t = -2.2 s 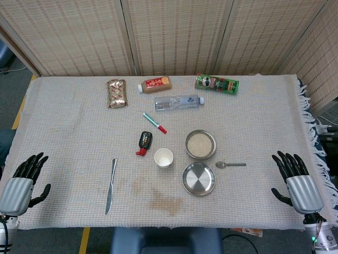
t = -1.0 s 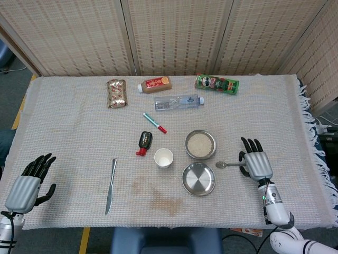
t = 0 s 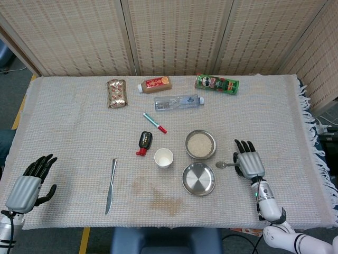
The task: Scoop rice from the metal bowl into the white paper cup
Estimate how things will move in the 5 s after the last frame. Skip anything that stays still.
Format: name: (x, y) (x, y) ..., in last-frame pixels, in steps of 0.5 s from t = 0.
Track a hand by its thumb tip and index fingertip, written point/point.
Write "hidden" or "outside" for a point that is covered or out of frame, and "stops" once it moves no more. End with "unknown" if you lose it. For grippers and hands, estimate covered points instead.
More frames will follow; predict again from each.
small metal spoon: (231, 165) (231, 165) (231, 165) (231, 165) (232, 165) (232, 153) (232, 139) (220, 138) (211, 141) (207, 144) (207, 146)
right robot hand: (236, 166)/(235, 162) (236, 166)/(234, 163) (235, 167)/(234, 164) (234, 167)/(233, 164) (235, 166)/(234, 163) (236, 155)/(234, 150) (236, 141)/(234, 134) (220, 139)/(217, 134) (208, 143)/(205, 138) (205, 146)/(202, 140) (207, 147)/(205, 141)

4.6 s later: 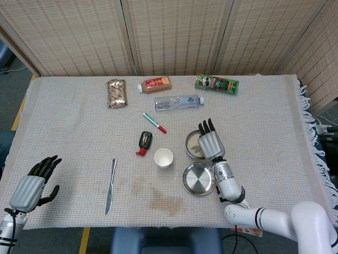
small metal spoon: (207, 144) (206, 146) (204, 144) (187, 144) (176, 147) (171, 148) (170, 149) (171, 151) (183, 153) (192, 159) (198, 166)
left robot hand: (58, 186)/(61, 159) (58, 186)/(62, 159) (59, 186)/(62, 160) (59, 187)/(62, 160) (59, 187)/(64, 161) (59, 187)/(63, 160) (61, 188)/(66, 161) (63, 188)/(68, 162) (62, 189)/(67, 162) (60, 188)/(65, 161) (58, 187)/(62, 160)
right robot hand: (204, 147)/(202, 141) (208, 147)/(205, 141) (206, 146)/(204, 139) (190, 144)/(187, 138) (177, 148)/(174, 142) (172, 148)/(169, 143) (173, 148)/(169, 145) (175, 148)/(171, 146) (183, 154)/(178, 150) (205, 165)/(202, 154) (231, 177)/(230, 157)

